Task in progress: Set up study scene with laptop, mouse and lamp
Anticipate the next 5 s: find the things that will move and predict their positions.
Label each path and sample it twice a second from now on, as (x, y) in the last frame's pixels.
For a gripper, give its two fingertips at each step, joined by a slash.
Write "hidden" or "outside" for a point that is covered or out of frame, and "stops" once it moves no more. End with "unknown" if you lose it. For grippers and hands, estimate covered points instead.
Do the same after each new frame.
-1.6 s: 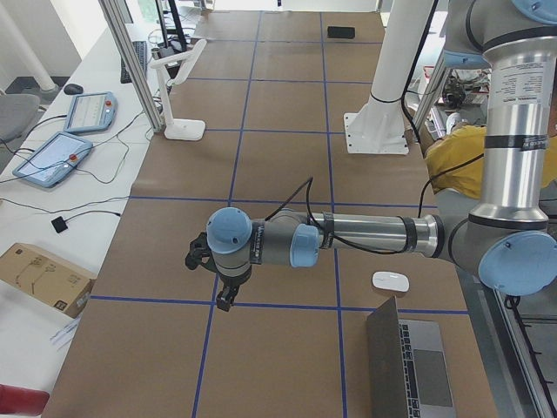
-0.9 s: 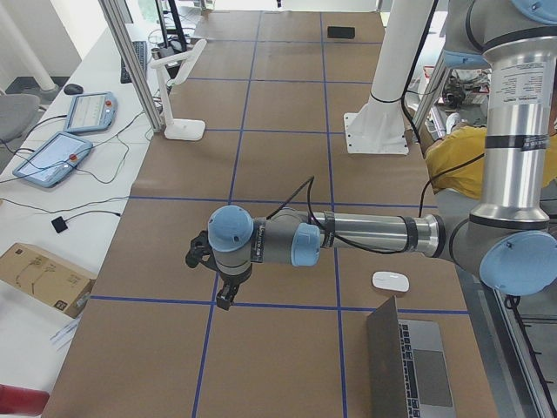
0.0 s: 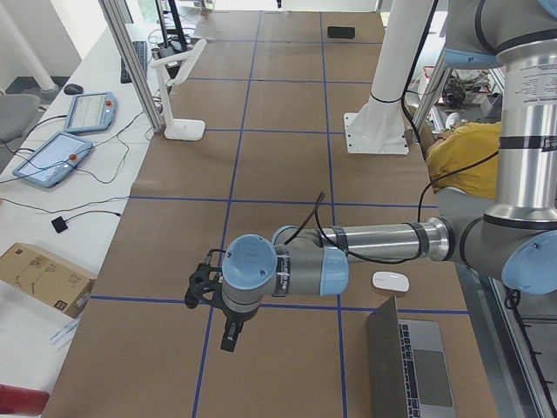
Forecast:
robot's left gripper: (230, 339)/(242, 302) (257, 370)/(255, 328) (311, 382)/(287, 346) (382, 361)/(346, 334) (399, 356)/(360, 333) (412, 369)/(371, 346) (427, 372)/(386, 356) (429, 367)/(392, 360) (430, 368)/(394, 364) (429, 380)/(395, 377) (418, 381)/(399, 380)

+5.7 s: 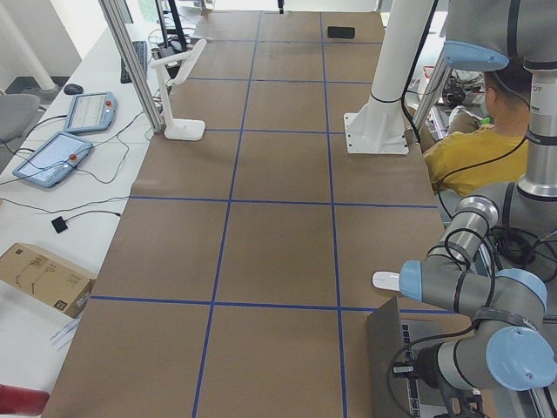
grey laptop: (407, 368) (407, 368) (407, 368) (407, 367) (407, 367) (406, 366) (394, 364) (366, 356) (324, 336) (282, 315) (249, 288)
robot's left gripper: (399, 373)/(393, 373) (400, 371)/(389, 370) (423, 373)/(388, 369) (426, 375)/(393, 372) (420, 375)/(398, 374) (406, 376)/(404, 375) (395, 374)/(394, 373) (377, 367)/(375, 367) (334, 349)/(332, 349) (273, 307)/(271, 306) (222, 249)/(221, 249)

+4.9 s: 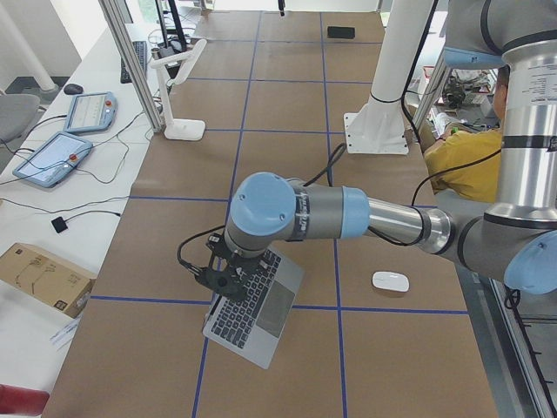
grey laptop: (252, 300) (240, 253) (229, 205) (238, 172) (245, 152) (246, 143) (246, 134) (244, 132) stops
robot's left gripper: (233, 266)/(232, 265) (204, 209)/(203, 208) (202, 166)/(201, 166) (213, 132)/(212, 132) (225, 114)/(224, 113) (226, 103)/(226, 103) (223, 103)/(222, 103) (220, 106)/(219, 106) (219, 104)/(218, 104) (220, 104)/(220, 104) (227, 105)/(215, 102)

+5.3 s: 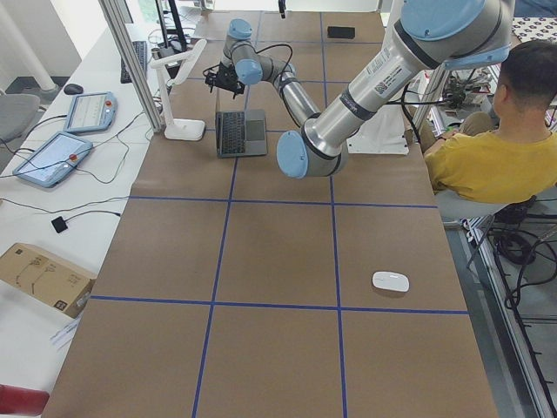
robot's left gripper: (233, 98)/(213, 92) (247, 113)/(228, 99) (255, 150)/(246, 131) (245, 191)/(248, 172) (231, 250)/(242, 226) (229, 306)/(243, 275) (234, 313)/(247, 282) (239, 319)/(251, 286) (251, 336)/(258, 302) (258, 341)/(262, 306) (258, 341)/(262, 306)
robot's right gripper: (284, 19)/(285, 11) (284, 19)/(285, 11) (284, 21)/(284, 13) (280, 22)/(279, 13) (272, 20)/(271, 12) (275, 19)/(273, 12) (298, 19)/(296, 12) (311, 11)/(314, 4) (315, 8)/(321, 4) (316, 7)/(325, 2) (322, 9)/(333, 5)

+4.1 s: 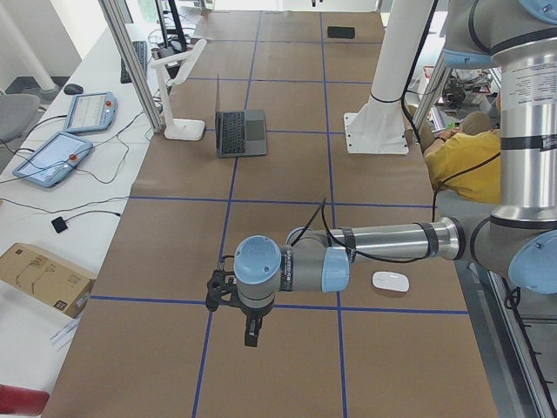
robot's right gripper: (315, 8)/(321, 4) (317, 7)/(326, 2) (323, 10)/(334, 6) (324, 11)/(337, 7) (323, 15)/(337, 9) (326, 22)/(339, 16) (326, 26)/(338, 21) stops

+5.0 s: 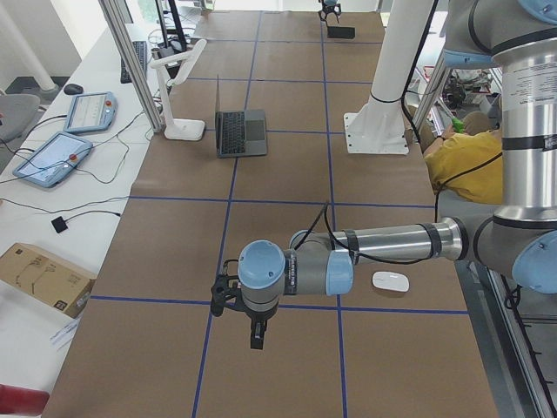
black mouse pad: (341, 32) (342, 32) (343, 32) (343, 32) (341, 32) (332, 30) (311, 26) (291, 22) (271, 27) (254, 41) (251, 59)
robot's right gripper: (328, 29)/(338, 25) (330, 29)/(339, 25) (331, 29)/(338, 26) (332, 28)/(336, 27) (332, 27)/(332, 27) (326, 24)/(326, 24) (313, 17)/(313, 17) (294, 8)/(294, 8) (270, 7)/(270, 7) (253, 23)/(253, 23) (251, 43)/(251, 43)

